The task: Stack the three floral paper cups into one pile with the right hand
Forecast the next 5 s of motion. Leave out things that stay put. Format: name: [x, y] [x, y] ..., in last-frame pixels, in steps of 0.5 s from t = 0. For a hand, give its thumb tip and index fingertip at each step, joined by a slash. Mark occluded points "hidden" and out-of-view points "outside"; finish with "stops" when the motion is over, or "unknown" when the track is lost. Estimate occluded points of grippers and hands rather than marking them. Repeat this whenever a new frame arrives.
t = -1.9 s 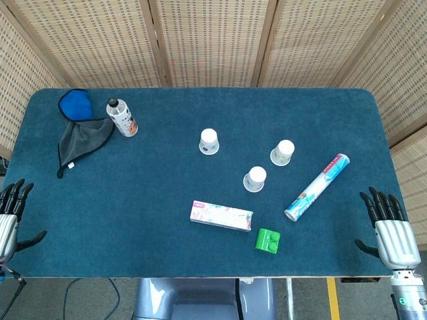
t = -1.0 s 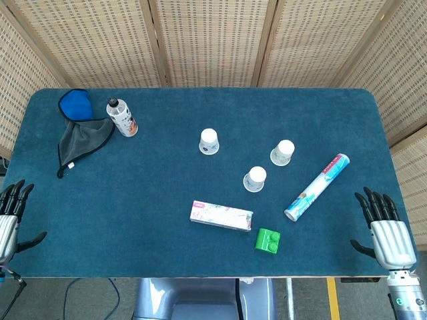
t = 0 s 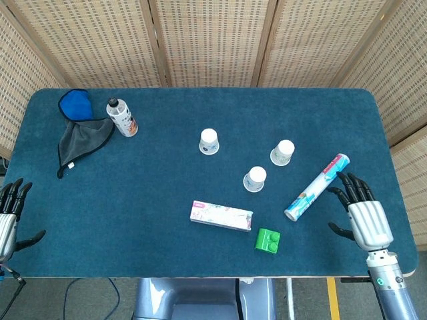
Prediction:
white floral paper cup: [255, 179] [255, 179] [255, 179] hidden [255, 179] [255, 179] [254, 178] [258, 165] [271, 147] [280, 142] [284, 145]
right robot hand: [329, 223]/[328, 189] [288, 214]/[282, 183] [256, 205]/[247, 177] [248, 196]/[236, 169] [252, 191]/[243, 163] [257, 191]/[249, 164] [258, 189]/[251, 163] [262, 177]/[256, 152] [275, 160]/[269, 134] [285, 154]/[281, 128] [289, 155]/[286, 128]

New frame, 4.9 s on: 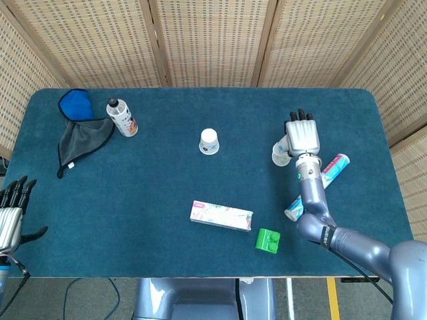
left robot hand: [47, 227]/[36, 180] [49, 227]/[38, 179] [50, 227]/[39, 180] [51, 227]/[41, 180] [52, 226]/[42, 180] [51, 225]/[41, 179] [51, 224]/[40, 177] [52, 223]/[42, 177] [53, 223]/[44, 177] [56, 224]/[49, 178] [60, 224]/[53, 179]
right robot hand: [289, 155]/[286, 128] [290, 155]/[287, 129] [289, 155]/[285, 128] [288, 155]/[285, 127] [283, 155]/[279, 126] [258, 157]/[250, 125] [231, 154]/[221, 122] [224, 150]/[215, 120] [216, 152]/[208, 124] [215, 153]/[205, 126] [214, 154]/[205, 129]

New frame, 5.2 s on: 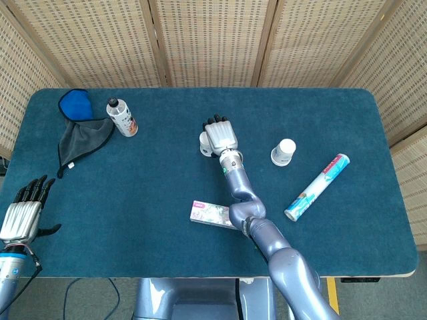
white floral paper cup: [209, 143] [208, 144] [216, 133] [235, 125] [255, 130] [280, 138] [286, 141] [286, 145] [285, 149] stops
left robot hand: [61, 225]/[55, 179] [61, 225]/[55, 179] [62, 225]/[56, 179] [64, 227]/[59, 181] [66, 229]/[62, 182] [67, 231]/[63, 184] [67, 231]/[63, 184] [68, 232]/[64, 186] [68, 232]/[64, 186] [65, 231]/[59, 185] [62, 231]/[55, 185]
right robot hand: [213, 155]/[204, 129] [210, 152]/[202, 129] [219, 143]/[212, 118] [237, 135]/[232, 110] [256, 140]/[254, 115] [282, 146]/[283, 123] [287, 148]/[289, 126] [286, 151]/[289, 130] [291, 159]/[292, 124] [306, 177]/[309, 133] [324, 198]/[330, 153]

